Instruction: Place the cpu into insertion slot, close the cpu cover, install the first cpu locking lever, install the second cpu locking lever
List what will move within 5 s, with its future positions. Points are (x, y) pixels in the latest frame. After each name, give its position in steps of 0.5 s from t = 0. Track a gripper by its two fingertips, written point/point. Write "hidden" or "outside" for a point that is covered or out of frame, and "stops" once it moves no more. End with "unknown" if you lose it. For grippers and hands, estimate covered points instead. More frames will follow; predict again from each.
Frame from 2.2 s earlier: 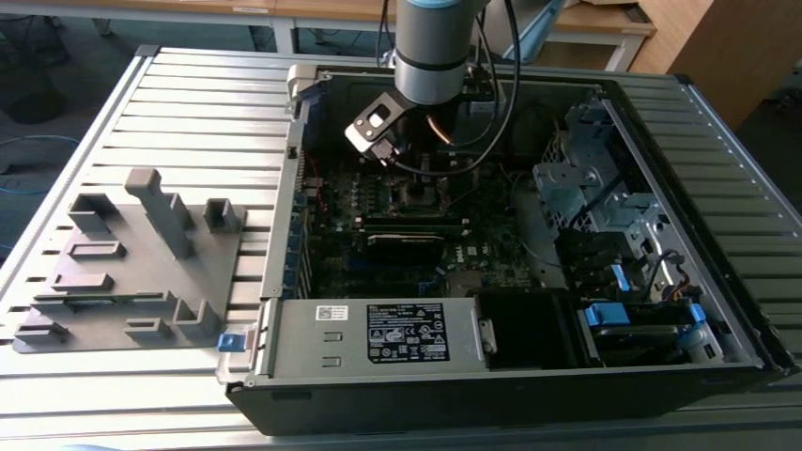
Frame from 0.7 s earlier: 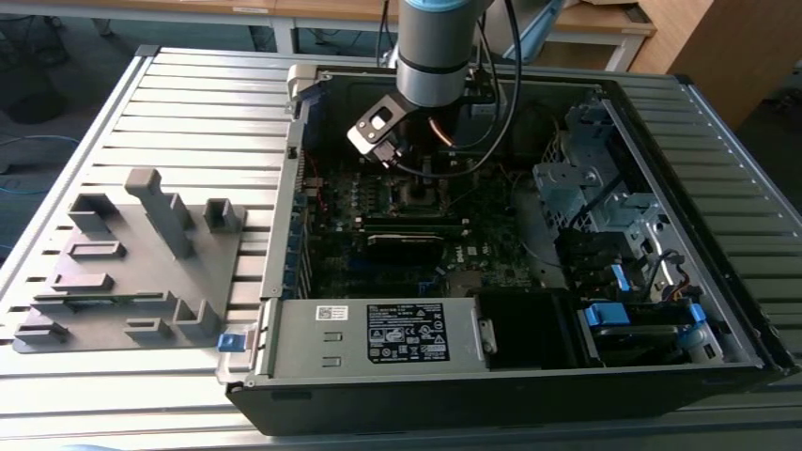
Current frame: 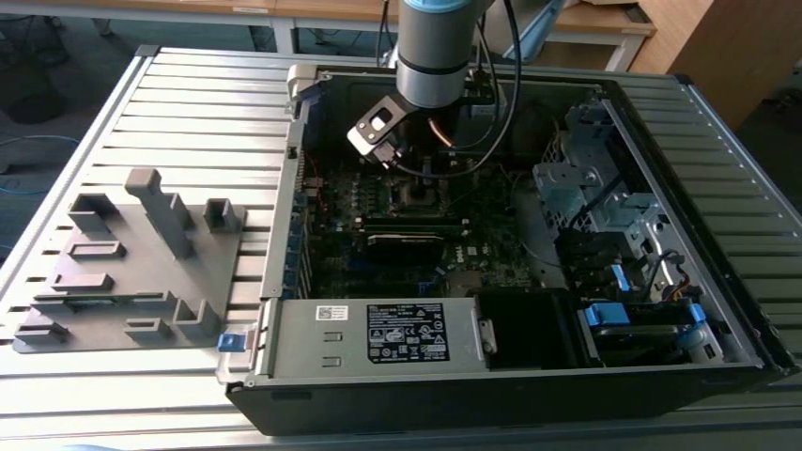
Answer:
gripper: (422, 197)/(422, 197) (423, 196)/(423, 195) (423, 192)/(423, 191) (423, 188)/(423, 187) (424, 185)/(424, 185) (424, 185)/(424, 185) (424, 181)/(424, 181) stops

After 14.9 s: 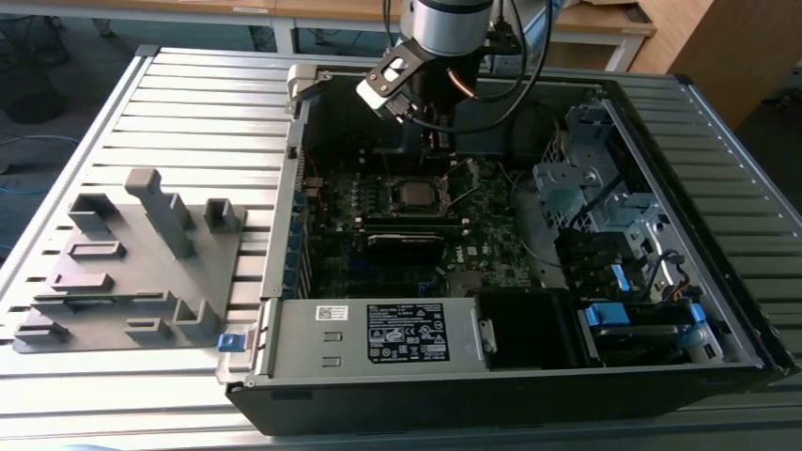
gripper: (433, 169)/(433, 168) (434, 168)/(434, 168) (437, 168)/(437, 168) (440, 168)/(440, 168) (441, 168)/(440, 168) (441, 168)/(441, 168) (442, 168)/(442, 168) (443, 168)/(442, 168) (445, 168)/(445, 168) (451, 168)/(451, 168) (452, 168)/(452, 168)

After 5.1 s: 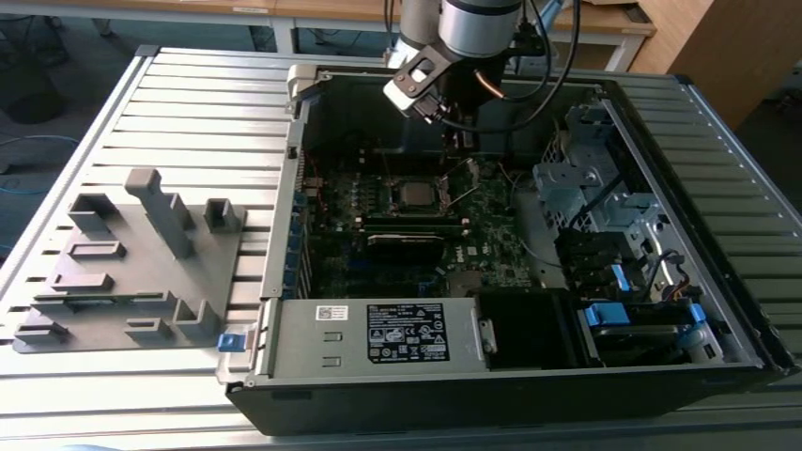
gripper: (452, 168)/(452, 168) (453, 167)/(453, 167) (453, 167)/(453, 167) (457, 167)/(457, 167) (462, 167)/(462, 167) (468, 167)/(467, 167) (473, 167)/(473, 166) (477, 167)/(477, 166) (483, 167)/(483, 166) (489, 167)/(489, 166) (494, 167)/(494, 167)

